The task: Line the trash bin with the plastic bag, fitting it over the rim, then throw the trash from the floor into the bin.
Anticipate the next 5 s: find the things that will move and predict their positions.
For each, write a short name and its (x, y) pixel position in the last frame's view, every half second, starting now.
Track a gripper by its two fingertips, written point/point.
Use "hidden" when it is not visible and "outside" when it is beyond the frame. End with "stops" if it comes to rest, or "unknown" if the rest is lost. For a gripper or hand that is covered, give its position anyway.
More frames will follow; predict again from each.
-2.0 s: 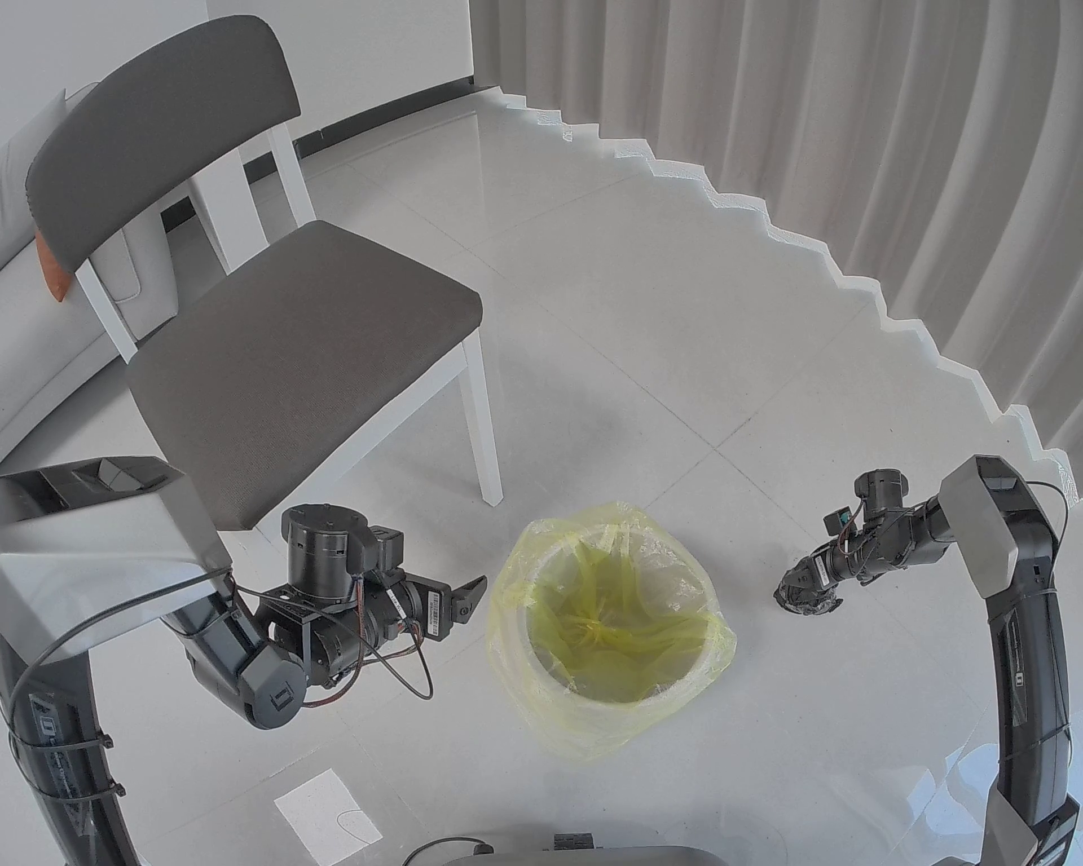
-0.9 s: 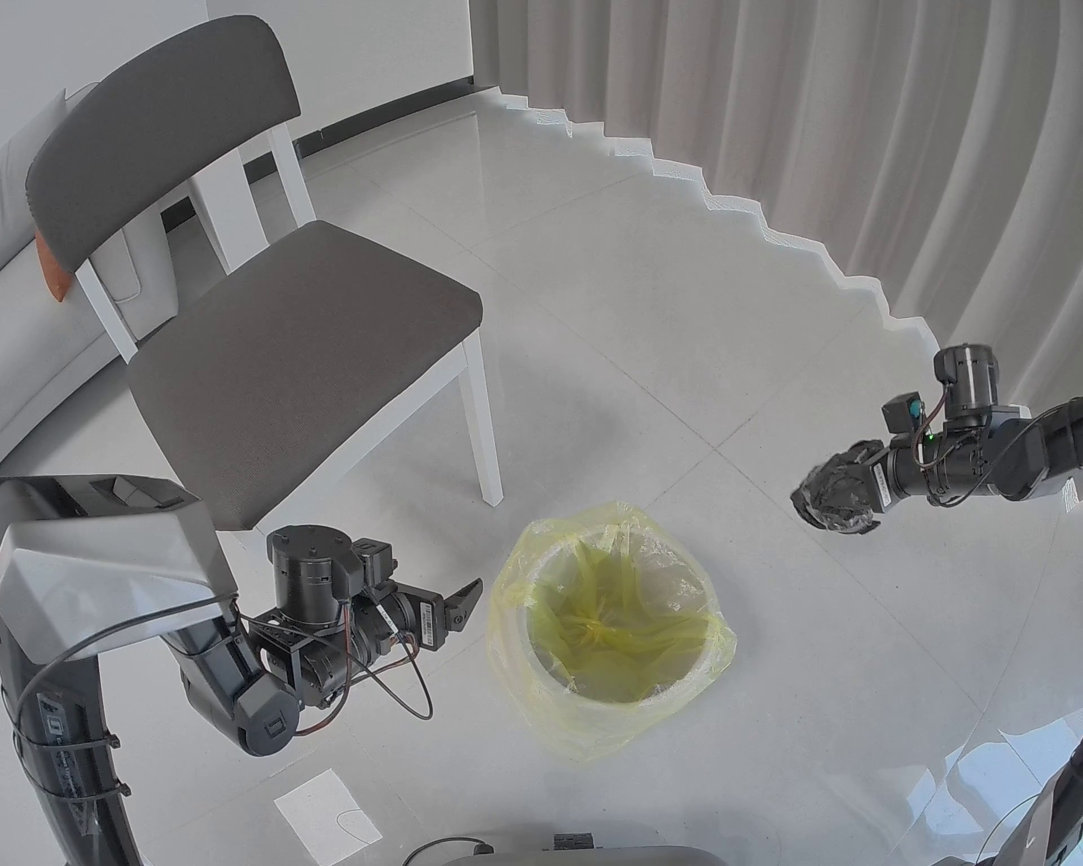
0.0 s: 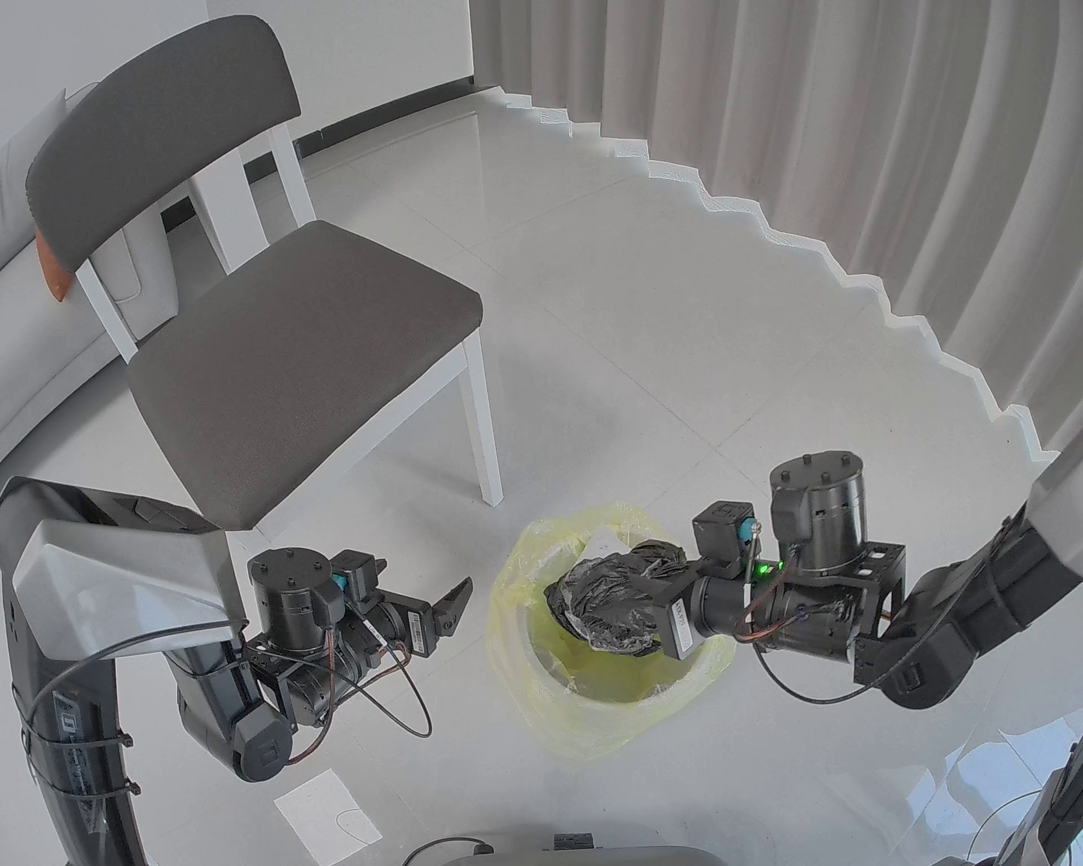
crumpled black plastic bag: (616, 599) (626, 633) (631, 612) (623, 613) (626, 656) (625, 644) (623, 633) (619, 630) (610, 642) (601, 653) (596, 660)
white paper trash: (611, 568) (623, 599) (626, 580) (621, 592) (619, 631) (620, 622) (621, 613) (621, 611) (621, 621) (621, 632) (621, 638)
robot's left gripper: (388, 567)/(469, 588) (381, 563)/(463, 584) (384, 569)/(466, 591) (384, 573)/(466, 594) (381, 584)/(461, 605) (380, 591)/(461, 613) (380, 591)/(461, 613) (381, 591)/(462, 614) (381, 591)/(462, 614) (380, 594)/(461, 617) (402, 582)/(481, 604)
robot's right gripper: (634, 572)/(638, 569) (636, 609)/(639, 608) (649, 587)/(652, 585) (642, 585)/(645, 584) (637, 632)/(639, 630) (650, 575)/(653, 573) (630, 618)/(633, 616) (635, 604)/(637, 602) (607, 620)/(661, 587) (611, 600)/(669, 567) (675, 540)/(734, 513)

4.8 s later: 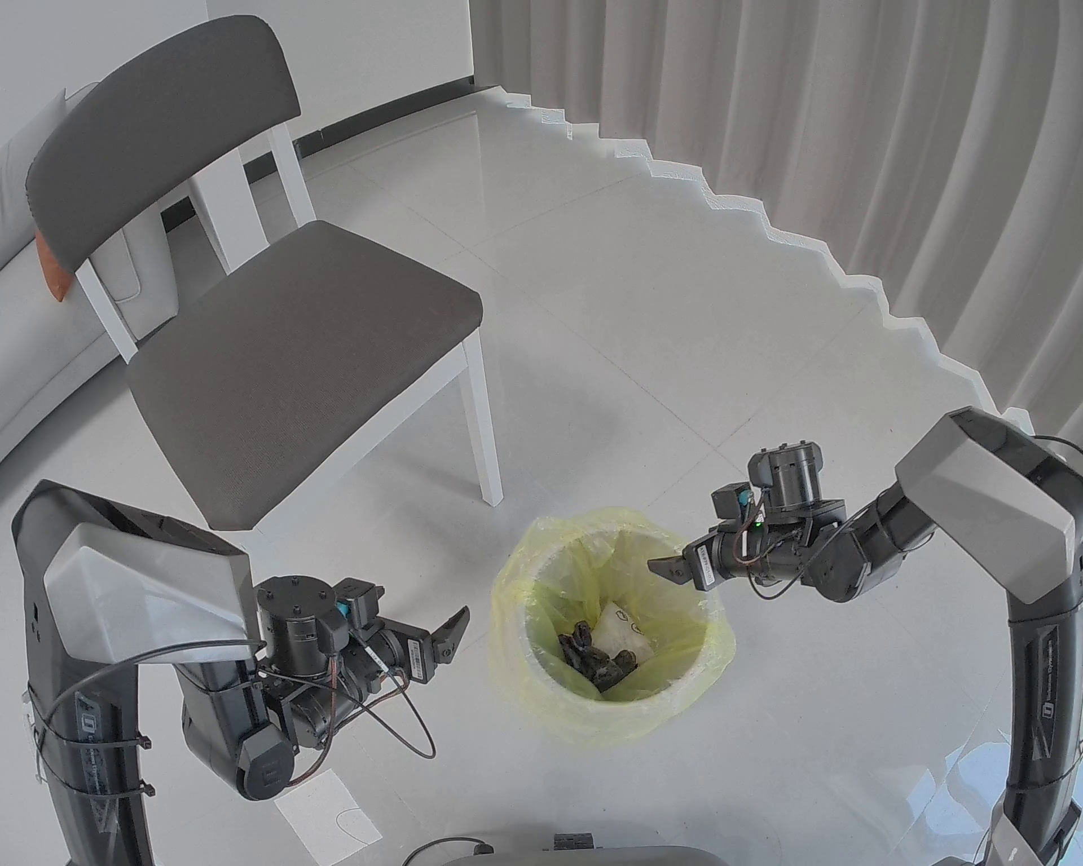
robot's left gripper: (385, 594)/(466, 617) (421, 571)/(496, 590) (432, 556)/(503, 574) (446, 553)/(513, 576) (428, 552)/(494, 572) (392, 519)/(465, 538) (322, 467)/(409, 497) (163, 474)/(248, 513) (22, 569)/(87, 611) (33, 704)/(106, 743) (49, 725)/(123, 758)
robot's right gripper: (651, 561)/(710, 532) (709, 514)/(769, 489) (798, 494)/(855, 468) (822, 485)/(879, 457) (826, 489)/(884, 460) (853, 477)/(911, 447) (948, 508)/(1003, 470) (1030, 671)/(1081, 602) (1014, 766)/(1068, 693) (1017, 737)/(1072, 684) (1051, 696)/outside

